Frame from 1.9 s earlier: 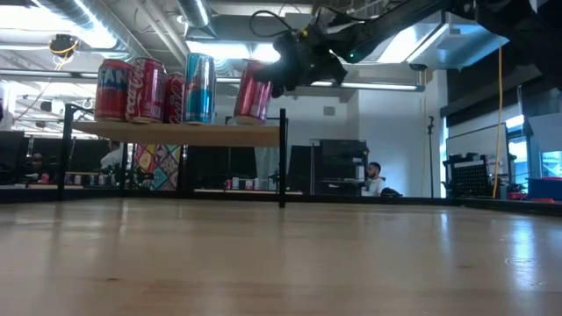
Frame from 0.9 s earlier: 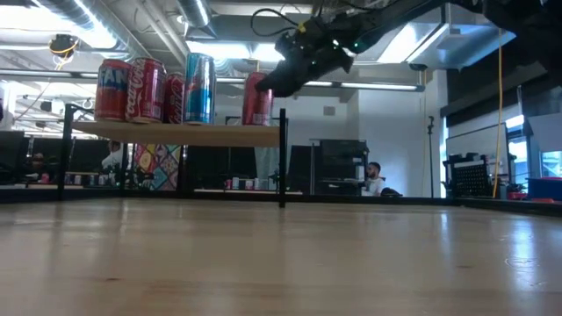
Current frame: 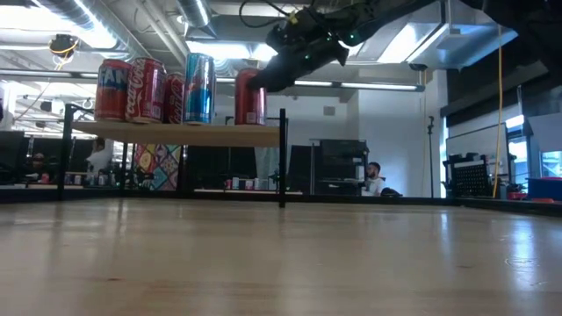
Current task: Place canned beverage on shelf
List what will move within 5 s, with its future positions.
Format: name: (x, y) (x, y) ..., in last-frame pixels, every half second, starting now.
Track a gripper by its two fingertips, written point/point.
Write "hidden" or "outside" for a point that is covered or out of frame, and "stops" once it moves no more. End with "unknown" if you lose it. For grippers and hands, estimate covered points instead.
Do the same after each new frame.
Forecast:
robot's right gripper: (249, 88)/(249, 94) (249, 92)/(252, 97) (284, 49)/(281, 66) outside/(360, 27) outside/(482, 3) outside outside outside outside outside outside

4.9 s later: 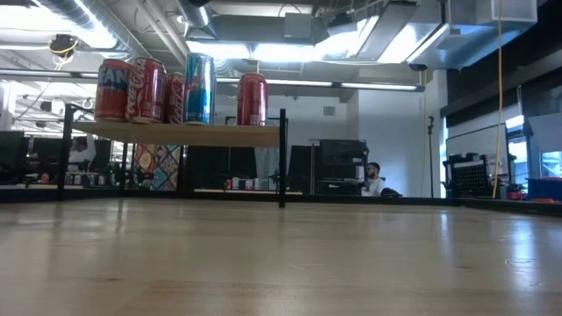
red Coca-Cola can with black lettering: hidden (502, 107) (365, 147) (354, 154) (344, 160) (337, 164) (337, 164) (331, 164) (323, 163) stops
robot's left gripper: outside (233, 21)/outside (240, 95)/(249, 65) (252, 133)/(264, 111) (259, 126)/(272, 101) (258, 126)/(273, 101) (257, 127)/(272, 102) (258, 127)/(272, 101) (265, 151)/(282, 130) (281, 160)/(298, 142) (287, 160)/(304, 142)
robot's right gripper: outside (504, 51)/(476, 75) (373, 117)/(370, 132) (361, 134)/(354, 147) (358, 116)/(348, 131) (369, 104)/(357, 124) (361, 105)/(348, 126) (350, 121)/(339, 145) (341, 120)/(334, 143) (338, 108)/(326, 136) (315, 138)/(308, 152)

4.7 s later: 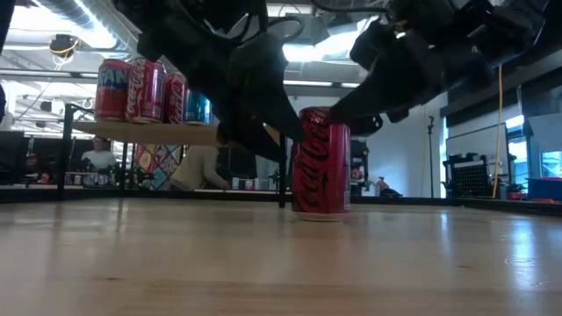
red Coca-Cola can with black lettering: (321, 163) (320, 163) (284, 95) (254, 65) (252, 84) (252, 92) stops
robot's left gripper: (286, 161)/(303, 142) (284, 161)/(300, 142) (216, 73)/(214, 29) (190, 31)/outside (187, 37)/outside (189, 39)/(185, 1) (190, 39)/outside (206, 21)/outside (210, 18)/(210, 17) (208, 25)/(208, 24) (209, 28)/(208, 27)
robot's right gripper: (330, 117)/(320, 137) (308, 134)/(304, 149) (277, 67)/(276, 88) (246, 34)/(252, 50) (239, 70)/(247, 82) (240, 73)/(251, 87) (243, 67)/(253, 81) outside/(288, 16) outside (381, 48)/(381, 52) (413, 78)/(412, 81)

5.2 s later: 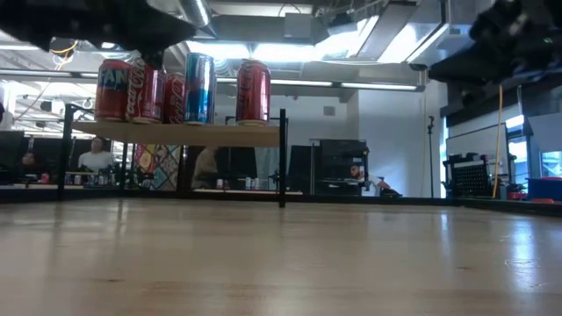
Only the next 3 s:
robot's left gripper: (198, 31)/(197, 30) (168, 39)/(167, 38) (145, 59)/(144, 58) (144, 75)/(143, 74) stops
robot's right gripper: (427, 73)/(426, 76) (449, 77)/(447, 80) (445, 90)/(443, 94) (446, 83)/(444, 87) stops

